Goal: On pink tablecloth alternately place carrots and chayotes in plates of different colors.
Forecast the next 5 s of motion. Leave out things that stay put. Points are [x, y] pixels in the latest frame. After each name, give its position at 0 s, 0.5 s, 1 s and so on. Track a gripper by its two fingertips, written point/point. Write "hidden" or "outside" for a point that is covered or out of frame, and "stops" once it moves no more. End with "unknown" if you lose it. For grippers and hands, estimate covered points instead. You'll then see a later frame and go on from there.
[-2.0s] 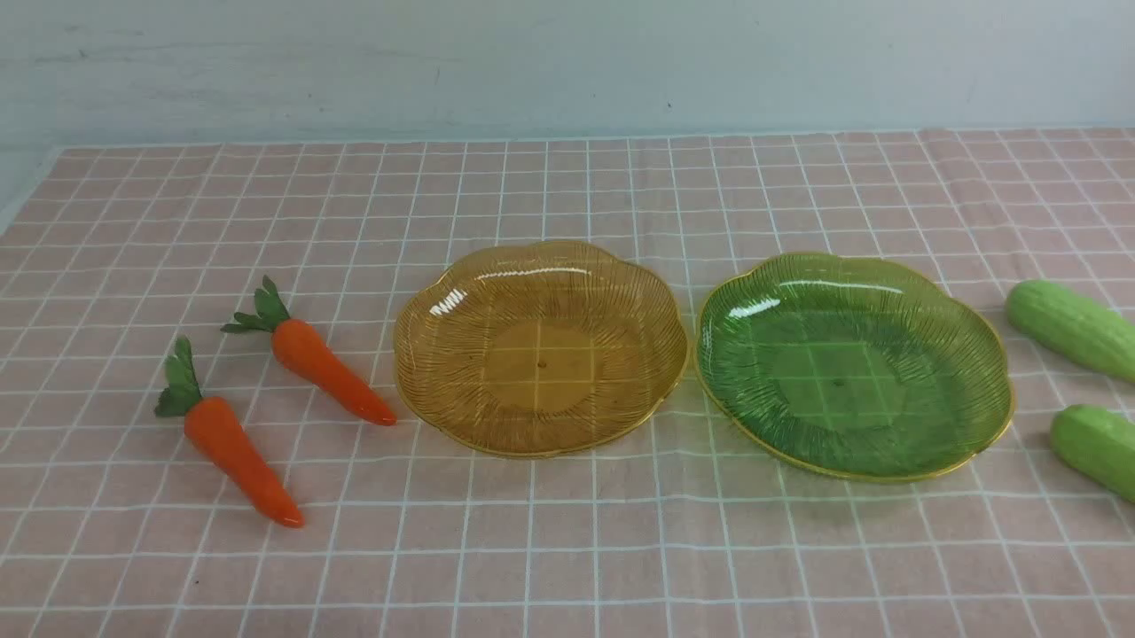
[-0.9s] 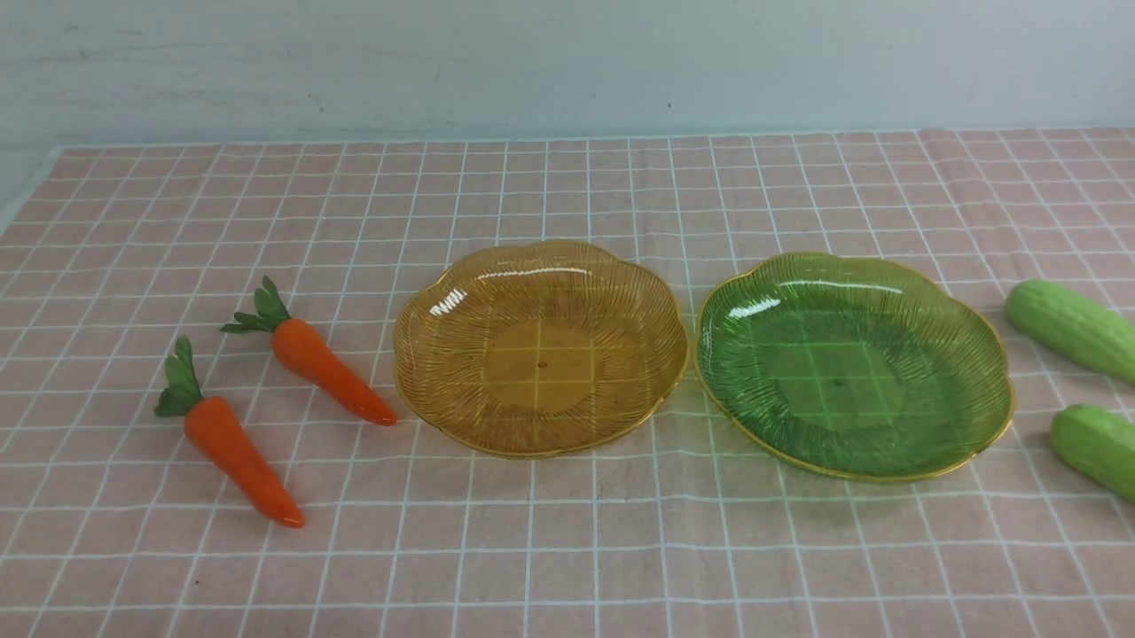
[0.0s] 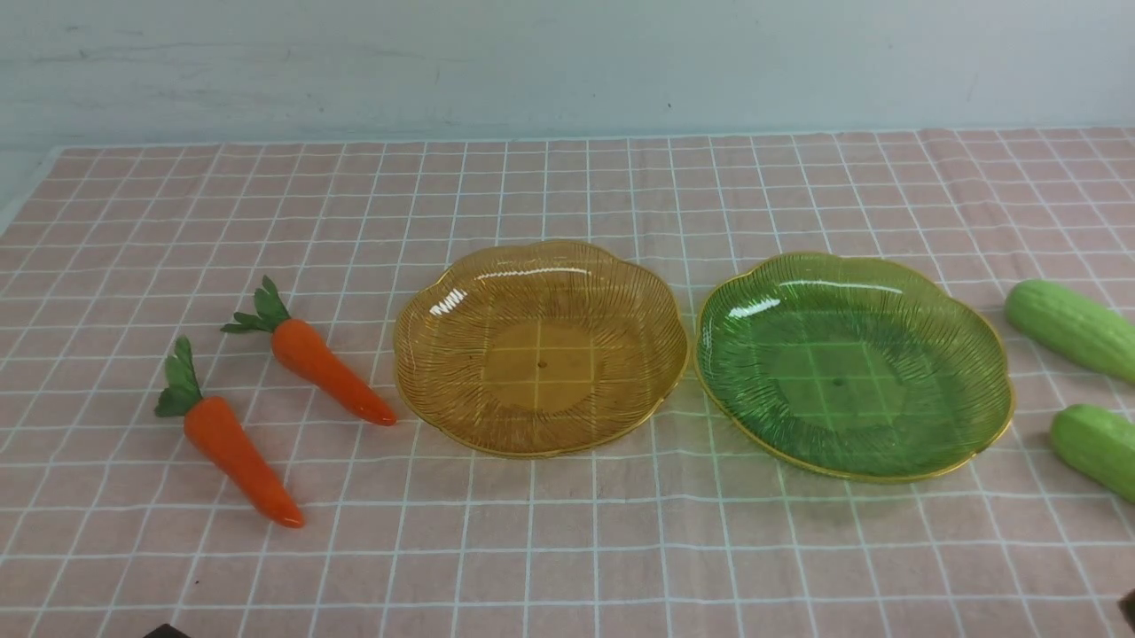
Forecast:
green chayote: [1110, 452] [1110, 452] [1110, 452] [1110, 452] [1107, 448] [1008, 292] [867, 343] [841, 380] stops
green chayote: [1078, 328] [1078, 328] [1078, 328] [1078, 328] [1078, 328] [1078, 328] [1078, 328] [1079, 328] [1067, 311] [998, 241] [953, 279]
robot's left gripper: outside outside outside [216, 632]/[239, 630] [216, 633]/[239, 632] [216, 633]/[239, 631] [217, 617]/[240, 615] [217, 621]/[240, 619] [216, 630]/[239, 628] outside [134, 519]/[211, 500]
robot's right gripper: outside outside outside [1117, 481]/outside [1113, 493]/outside [1120, 364]/outside [832, 344]/[896, 335] [1029, 331]/[1119, 307] [1073, 378]/[1131, 349] [933, 296]/[981, 302] [880, 292]/[972, 290]

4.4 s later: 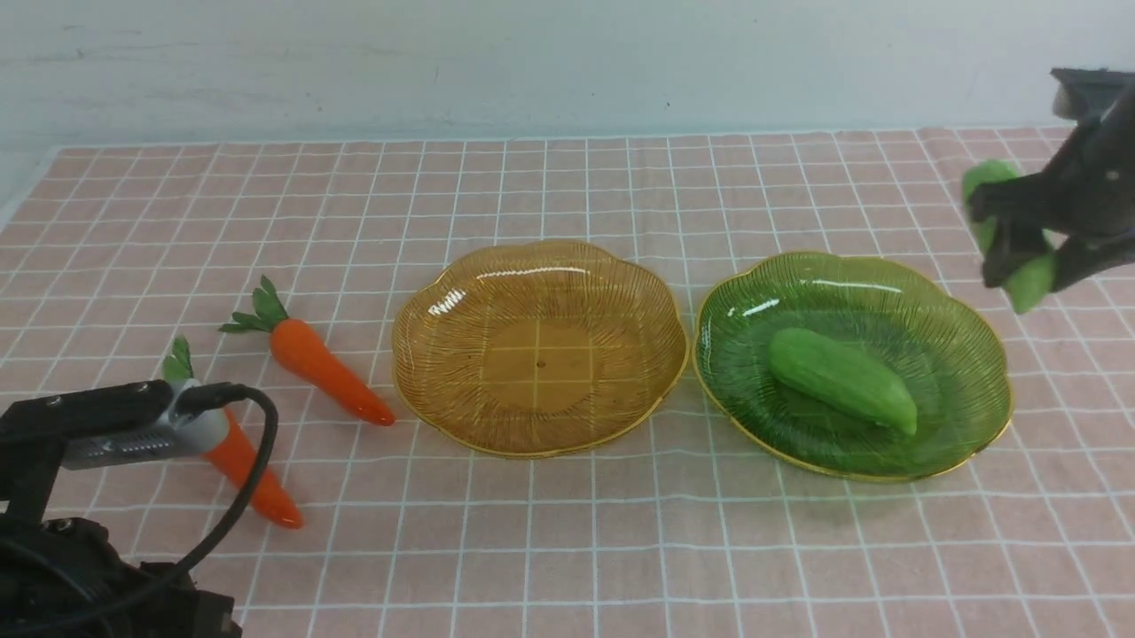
green chayote: [1007, 234] [962, 271] [916, 308] [871, 346] stops
orange carrot with green leaves: [229, 443] [229, 443] [229, 443] [229, 443] [217, 419] [391, 371] [481, 349] stops
orange carrot with green leaves: [314, 358] [314, 358] [314, 358] [314, 358] [314, 358] [314, 358] [329, 332] [354, 288] [392, 263] [481, 310] [534, 339]
robot's left gripper: outside [132, 547]/[215, 536] [201, 482]/[263, 443] [213, 485]/[266, 447] [224, 456]/[247, 445] [394, 326]/[420, 317] [404, 320]/[465, 297] [312, 391]/[357, 365] [421, 286]/[444, 279] [512, 319]/[571, 315] [499, 303]/[563, 301]
robot's right gripper: [982, 290]/[1034, 292] [880, 326]/[966, 320] [921, 286]/[1014, 293] [920, 300]/[1012, 306] [918, 300]/[1009, 306] [895, 298]/[984, 308] [895, 300]/[983, 306] [895, 300]/[982, 306] [904, 297]/[967, 303] [1026, 208]/[1043, 209] outside

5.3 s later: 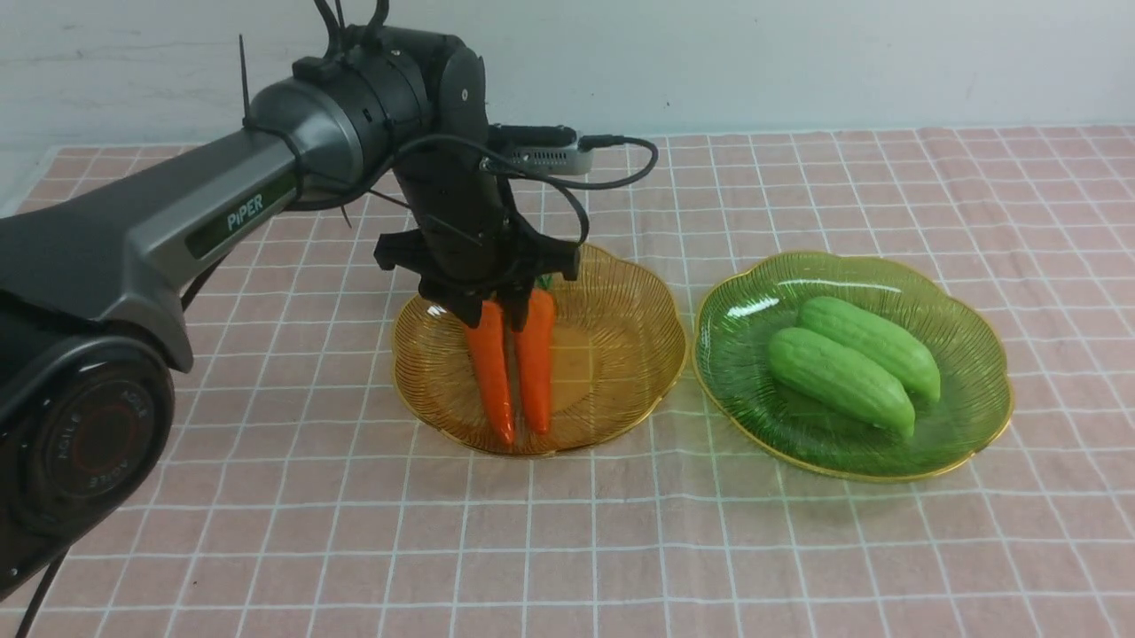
robot's left gripper: [494, 329]/[518, 331] [453, 269]/[453, 269] [466, 199]/[466, 199] [300, 347]/[300, 347] [215, 521]/[215, 521] [185, 534]/[185, 534] [242, 554]/[242, 554] outside outside stops

